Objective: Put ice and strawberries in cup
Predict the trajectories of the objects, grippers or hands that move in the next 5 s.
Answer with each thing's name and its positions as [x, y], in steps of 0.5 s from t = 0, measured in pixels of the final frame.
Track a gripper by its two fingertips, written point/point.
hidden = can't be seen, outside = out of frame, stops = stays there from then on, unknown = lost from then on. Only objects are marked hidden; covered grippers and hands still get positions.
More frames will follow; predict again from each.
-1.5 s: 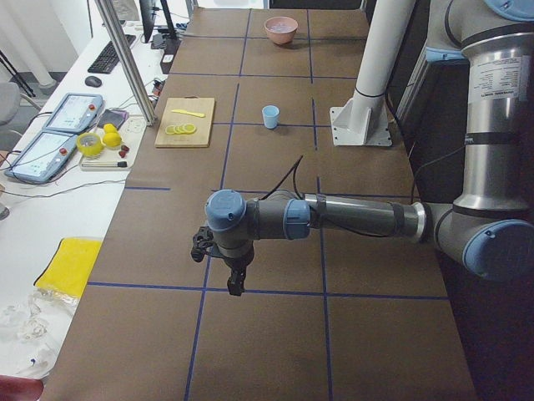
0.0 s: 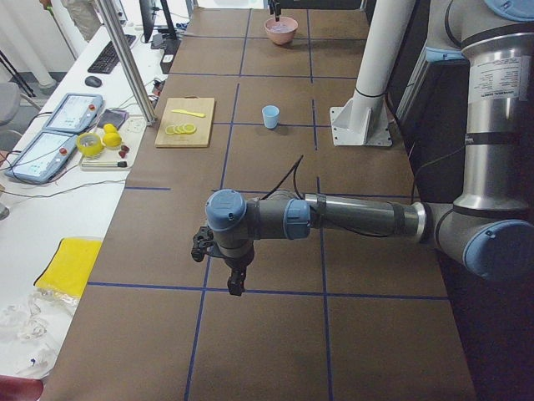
robot's right gripper: [274, 21]/[269, 15] [274, 26]/[270, 20] [275, 29]/[270, 23] [274, 28]/[272, 26] [270, 25]/[269, 24] [260, 19]/[259, 17] [253, 29]/[252, 27] [251, 61]/[252, 59] [263, 93]/[264, 90] [271, 107]/[271, 104] [271, 108]/[272, 103]

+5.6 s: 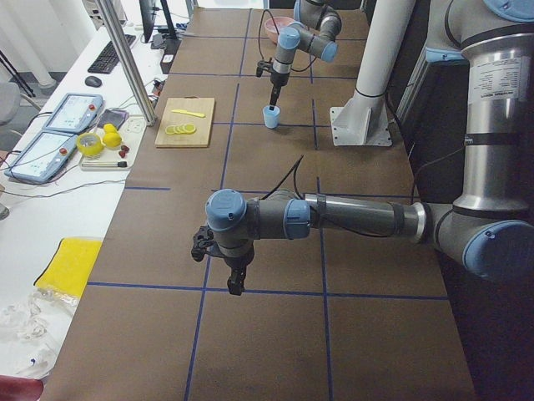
robot's right gripper: [267, 105]/[269, 95] [258, 79]/[258, 68] [257, 45]/[252, 36] [265, 22]/[258, 16] [276, 16]/[265, 11] [280, 16]/[268, 13] [280, 21]/[268, 18] [282, 22]/[270, 19] [283, 25]/[272, 22] [284, 26]/[274, 24] [284, 27]/[275, 25]

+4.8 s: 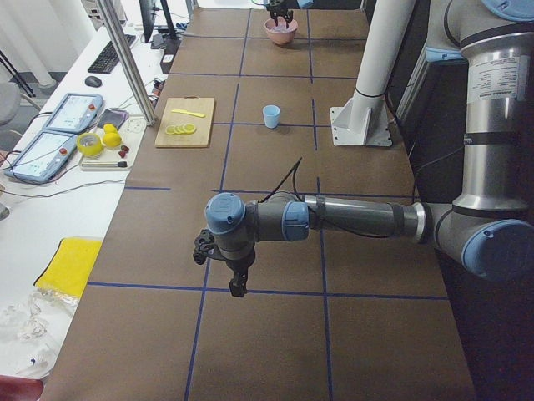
robot's right gripper: [284, 27]/[274, 25] [283, 27]/[277, 26] [282, 27]/[277, 26] [280, 23]/[276, 22] [273, 20]/[270, 18] [265, 37]/[264, 35] [271, 69]/[271, 66] [274, 97]/[275, 93] [271, 103]/[271, 99] [271, 106]/[272, 101] [271, 107]/[272, 95]

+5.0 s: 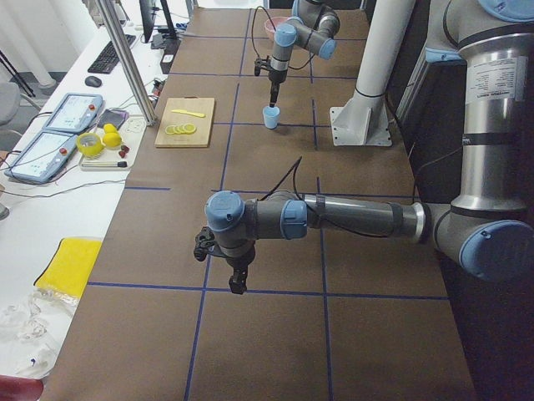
robot's right gripper: [271, 107]/[272, 94] [262, 86]/[260, 74] [257, 52]/[252, 43] [263, 27]/[257, 20] [274, 17]/[266, 11] [278, 21]/[272, 14] [278, 22]/[273, 15] [279, 24]/[275, 18] stops

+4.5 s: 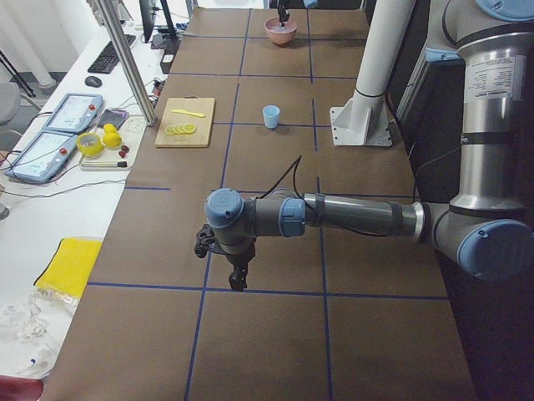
robot's right gripper: [279, 25]/[277, 22] [277, 24]/[276, 22] [267, 18]/[266, 16] [258, 36]/[257, 34] [263, 71]/[262, 69] [269, 96]/[269, 93] [272, 104]/[273, 101] [273, 108]/[274, 100] [274, 108]/[274, 96] [273, 108]/[274, 96] [260, 94]/[261, 82]

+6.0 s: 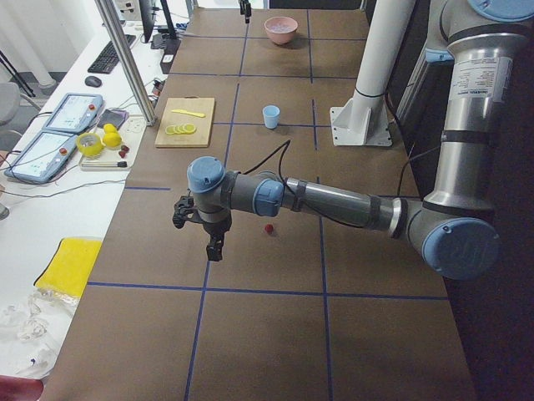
red strawberry: [269, 228] [269, 228] [269, 228] [269, 228] [269, 228] [269, 228] [269, 228] [269, 228] [266, 212] [264, 197] [262, 185]
robot's left gripper: [219, 259]/[227, 232] [216, 255]/[224, 229] [215, 249]/[224, 223] [229, 239]/[236, 215] [249, 229]/[251, 208] [263, 233]/[265, 213] [268, 236]/[271, 216] [270, 234]/[272, 219] [273, 223]/[274, 216] [269, 204]/[270, 198] [258, 173]/[259, 168]
robot's right gripper: [244, 25]/[239, 17] outside outside stops

